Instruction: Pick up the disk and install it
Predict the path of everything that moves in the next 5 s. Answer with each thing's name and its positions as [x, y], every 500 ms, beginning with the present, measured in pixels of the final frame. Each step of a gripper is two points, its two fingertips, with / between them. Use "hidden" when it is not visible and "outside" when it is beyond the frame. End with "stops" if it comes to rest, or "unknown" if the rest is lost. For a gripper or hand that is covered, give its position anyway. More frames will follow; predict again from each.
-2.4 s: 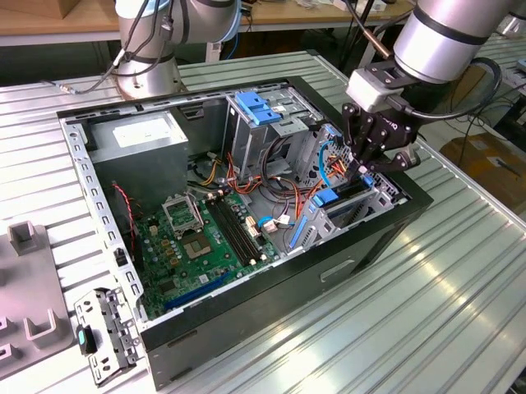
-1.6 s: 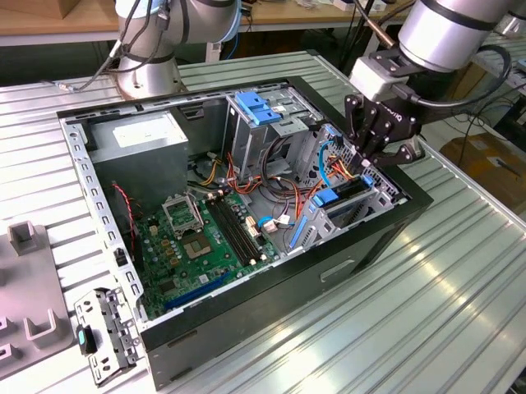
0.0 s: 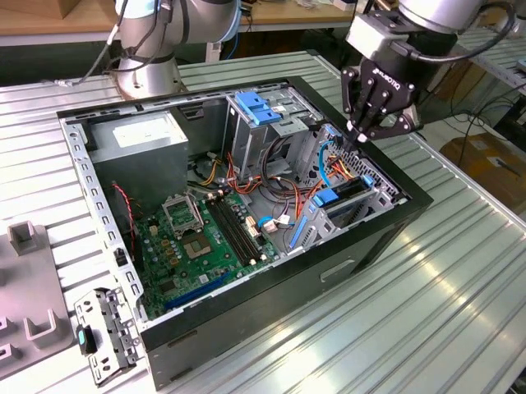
gripper: [351, 146]/[351, 146] [342, 137]/[342, 137] [337, 130]/[337, 131] [335, 129]/[335, 129] [335, 129]/[335, 130] [335, 129]/[335, 130] [335, 130]/[336, 130] [337, 132]/[341, 135] [341, 135]/[345, 137] stops

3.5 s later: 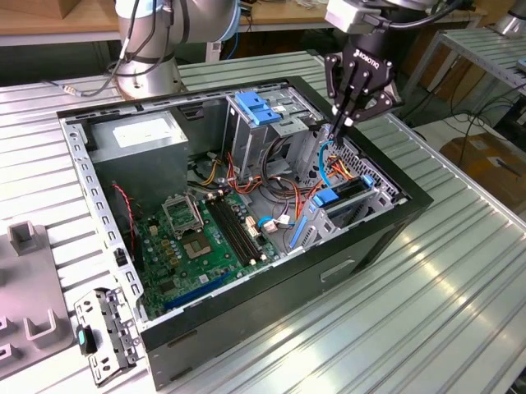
gripper: [337, 132]/[341, 135] [341, 135]/[345, 137] [340, 134]/[343, 136] [340, 136]/[343, 138] [340, 136]/[344, 139] [340, 138]/[343, 141] [340, 142]/[343, 144] [341, 145]/[341, 145] [342, 146]/[342, 146] [341, 145]/[344, 147] [344, 138]/[348, 140]

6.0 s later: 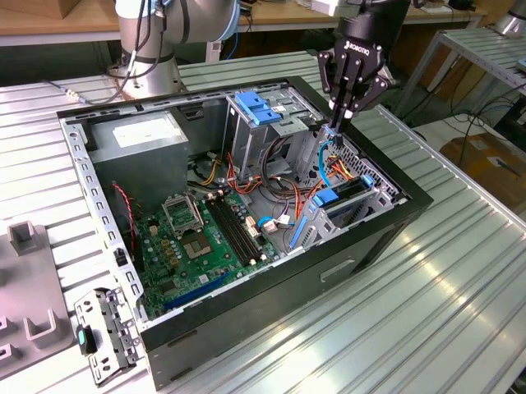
gripper: [337, 126]/[340, 129] [332, 124]/[342, 130] [333, 129]/[343, 134] [333, 131]/[343, 137] [331, 133]/[341, 138] [332, 135]/[342, 140] [336, 139]/[339, 141] [339, 142]/[339, 142] [336, 144]/[346, 147] [338, 145]/[344, 147] [344, 149]/[346, 150]

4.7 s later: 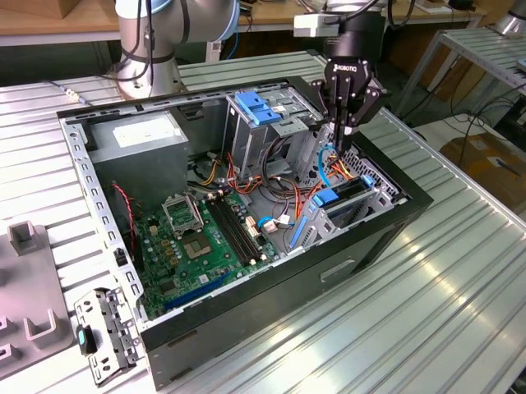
gripper: [340, 146]/[343, 147] [344, 151]/[347, 152] [339, 154]/[342, 155] [331, 158]/[334, 159] [330, 158]/[333, 159] [330, 158]/[333, 159] [330, 158]/[333, 159] [330, 159]/[333, 161] [332, 164]/[335, 165] stops

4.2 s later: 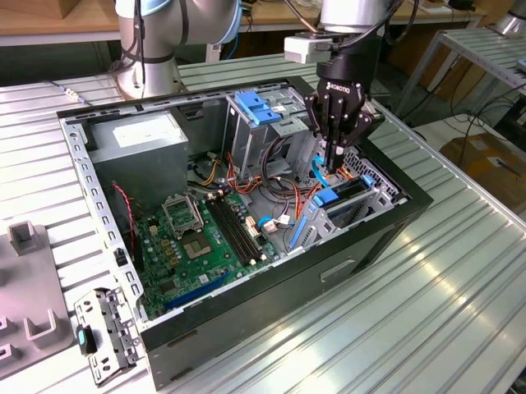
gripper: [333, 164]/[336, 166] [332, 163]/[334, 164] [332, 163]/[335, 165] [332, 163]/[335, 165] [332, 163]/[335, 165] [333, 160]/[336, 162] [332, 157]/[335, 159] [325, 153]/[328, 155] [318, 147]/[321, 149] stops

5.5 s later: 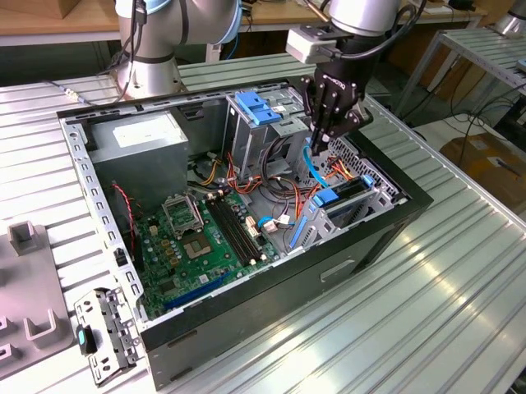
blue SATA cable: [314, 163] [317, 165] [319, 167] [321, 168] [324, 169] [326, 169] stops
gripper: [317, 146]/[320, 149] [320, 149]/[322, 151] [328, 158]/[330, 160] [336, 165]/[338, 168] [338, 166]/[340, 168] stops

